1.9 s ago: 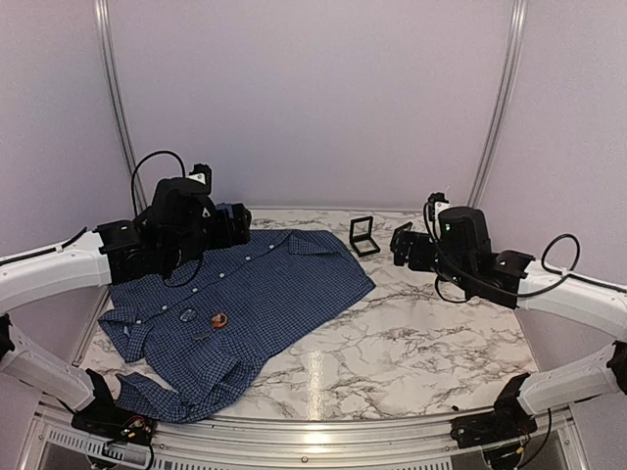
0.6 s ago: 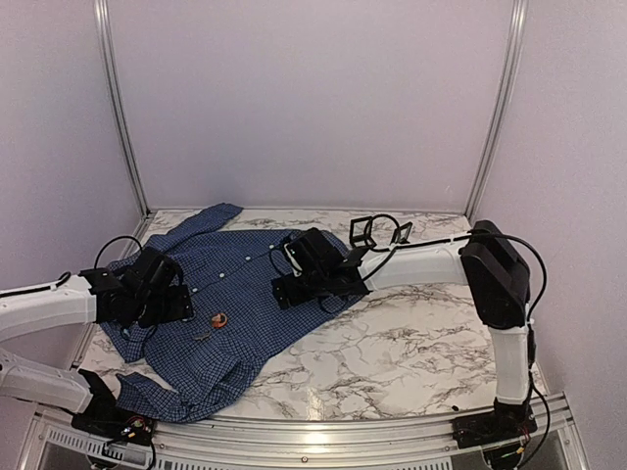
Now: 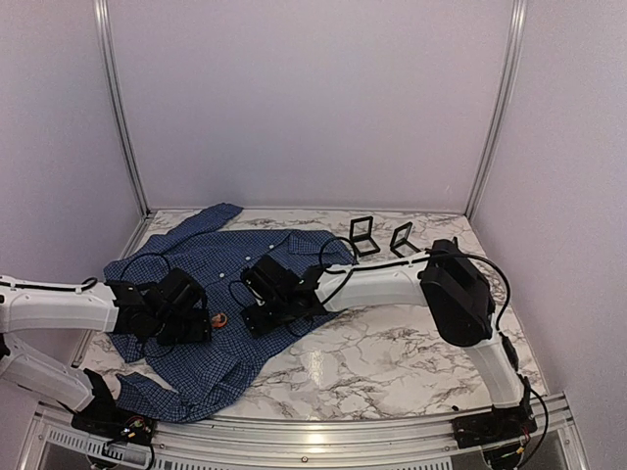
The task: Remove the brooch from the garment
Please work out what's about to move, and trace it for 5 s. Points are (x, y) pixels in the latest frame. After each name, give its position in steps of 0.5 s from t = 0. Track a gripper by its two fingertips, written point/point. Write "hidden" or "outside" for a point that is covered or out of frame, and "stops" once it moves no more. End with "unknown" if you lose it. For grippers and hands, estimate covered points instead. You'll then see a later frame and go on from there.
blue checked shirt: (223, 306) (228, 309) (239, 314) (240, 314) (241, 314) (241, 314) (242, 317) (243, 319) stops
round orange brooch with white back: (218, 320) (226, 325) (246, 334) (248, 335) (249, 335) (249, 335) (248, 335) (246, 336) (239, 333) stops
round mottled pink brooch: hidden (209, 343) hidden hidden (232, 358) stops
left gripper: (209, 337)/(206, 323) (214, 337)/(211, 324) (231, 341)/(227, 329) (238, 368)/(241, 355) (232, 368)/(237, 356) (228, 348)/(234, 337) (233, 340)/(238, 331) (240, 336)/(244, 328) (238, 332)/(242, 324) (233, 330)/(237, 324) (230, 329)/(234, 323)
right gripper: (253, 336)/(243, 315) (278, 346)/(269, 324) (300, 350)/(293, 328) (295, 335)/(286, 314) (263, 330)/(254, 310) (257, 333)/(249, 314) (258, 333)/(250, 316) (257, 331)/(251, 315) (246, 315)/(243, 309) (241, 314)/(238, 309) (237, 314)/(235, 309)

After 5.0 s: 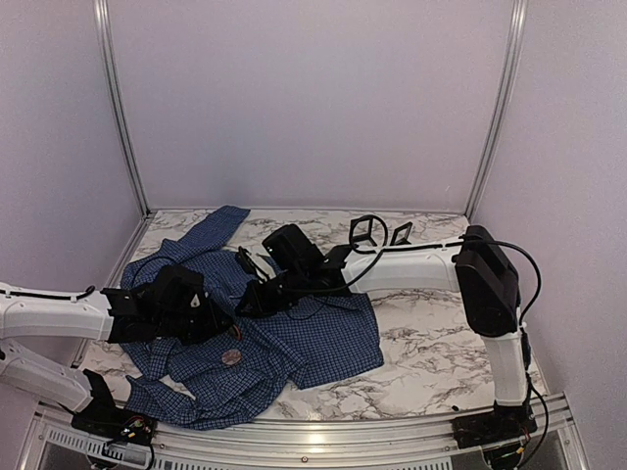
round orange brooch with white back: (235, 331) (234, 330) (232, 329) (229, 323) (229, 318) (230, 317) (240, 327) stops
round mottled pink brooch: (231, 357) (230, 355) (231, 353) (231, 347) (231, 343) (231, 341) (235, 348) stops
left gripper: (230, 329)/(234, 323) (231, 330)/(234, 325) (229, 330)/(232, 325) (227, 325)/(229, 319) (226, 320)/(228, 315) (227, 318)/(229, 314) (236, 324)/(238, 320) (238, 328)/(240, 324) stops
right gripper: (237, 314)/(235, 309) (235, 315)/(233, 310) (236, 315)/(234, 310) (248, 316)/(244, 310) (256, 319)/(251, 311) (259, 323)/(254, 314) stops

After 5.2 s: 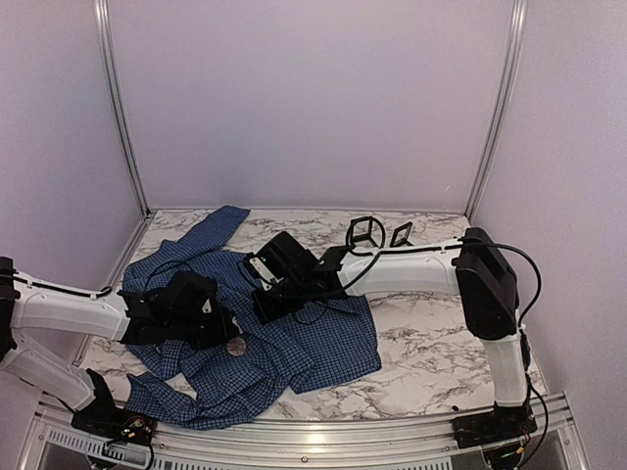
round orange brooch with white back: (236, 324) (236, 316) (239, 323) (243, 319) (242, 323) (243, 329) (249, 331) (256, 327) stops
round mottled pink brooch: (236, 346) (235, 343) (238, 347) (240, 344) (240, 344) (239, 342) (245, 341) (252, 341) stops
left gripper: (238, 333)/(236, 324) (236, 324)/(237, 318) (238, 329)/(240, 324) (242, 324)/(243, 319) (240, 329)/(242, 324) (240, 334)/(241, 329) (245, 336)/(246, 331) (252, 332)/(253, 327) stops
right gripper: (261, 324)/(256, 315) (264, 328)/(260, 319) (272, 328)/(265, 319) (257, 331)/(249, 319) (271, 351)/(255, 332) (270, 343)/(255, 324) (270, 334)/(259, 318) (279, 323)/(272, 314) (270, 328)/(268, 322) (269, 329)/(268, 324) (265, 329)/(261, 322)

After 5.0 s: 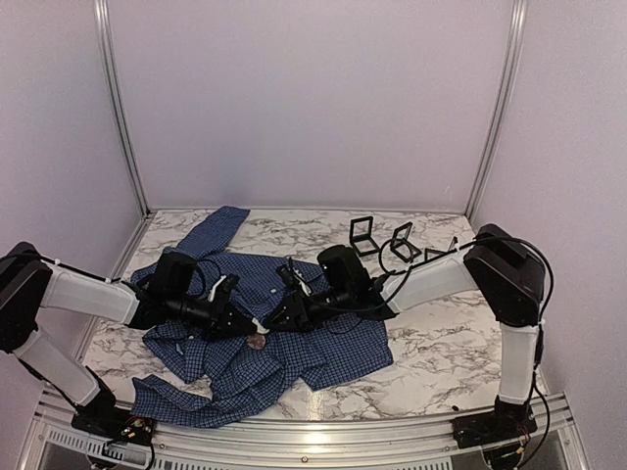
right gripper: (265, 329)/(262, 322) (264, 326)/(259, 319) (264, 324)/(259, 317) (264, 324)/(259, 318) (264, 324)/(260, 318) (264, 324)/(260, 319) (263, 325)/(259, 320) (262, 325)/(257, 320) (264, 321)/(258, 313) (268, 319)/(261, 311) (273, 316)/(265, 308)

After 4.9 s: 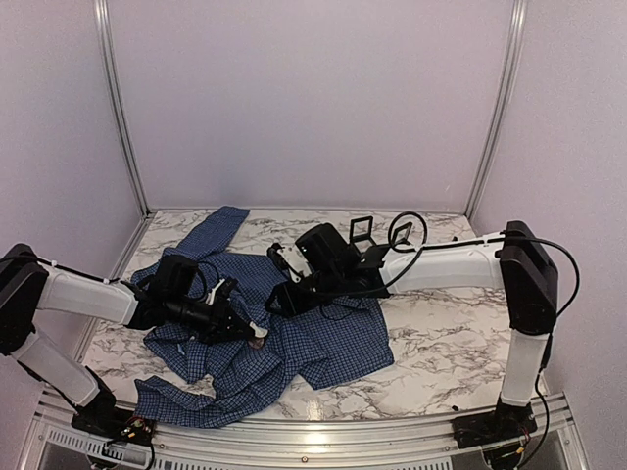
round orange brooch with white back: (258, 330) (258, 330) (257, 330) (253, 326) (246, 324) (248, 307) (251, 289) (262, 283) (276, 282) (284, 285) (287, 289)
left gripper: (254, 335)/(255, 330) (254, 335)/(255, 330) (253, 335)/(254, 330) (250, 332)/(251, 327) (243, 330)/(244, 325) (245, 315)/(246, 310) (246, 297)/(247, 293) (256, 292)/(257, 288) (269, 291)/(270, 287) (276, 293)/(277, 289) (278, 297)/(279, 293)
right gripper: (273, 314)/(265, 306) (272, 327)/(265, 320) (280, 328)/(266, 320) (283, 332)/(267, 322) (283, 334)/(267, 324) (282, 304)/(270, 295) (281, 270)/(273, 262) (281, 268)/(276, 260) (283, 277)/(278, 270) (284, 283)/(280, 277) (285, 286)/(282, 281)

